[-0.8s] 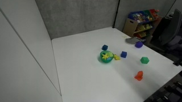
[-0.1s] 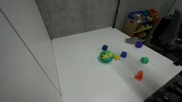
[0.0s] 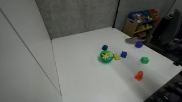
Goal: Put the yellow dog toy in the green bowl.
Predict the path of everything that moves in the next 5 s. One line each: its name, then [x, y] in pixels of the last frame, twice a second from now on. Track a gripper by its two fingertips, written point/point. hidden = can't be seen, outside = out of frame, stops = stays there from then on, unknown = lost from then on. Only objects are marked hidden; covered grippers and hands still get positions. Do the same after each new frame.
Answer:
yellow dog toy: [117, 57] [117, 57] [117, 57] [117, 57] [117, 57] [117, 57] [117, 57] [117, 57] [117, 57] [117, 57] [116, 54]
gripper: outside/[176, 43] [164, 35]/[157, 40] [149, 39]/[142, 42] [138, 46]/[131, 48] [133, 49]/[127, 51] [128, 52]/[122, 54] [125, 54]/[119, 56] [125, 57]/[119, 58] [123, 57]/[117, 59] [121, 57]/[115, 59] [119, 57]/[115, 58]

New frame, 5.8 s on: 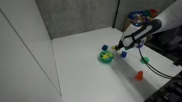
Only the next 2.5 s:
yellow dog toy: [115, 48] [109, 46] [106, 49] [105, 51] [105, 52] [105, 53]
gripper: [118, 50]/[116, 51] [112, 47]/[110, 48] [109, 51]/[106, 52] [108, 51]/[106, 53] [109, 51]/[107, 53] [111, 50]/[106, 53]

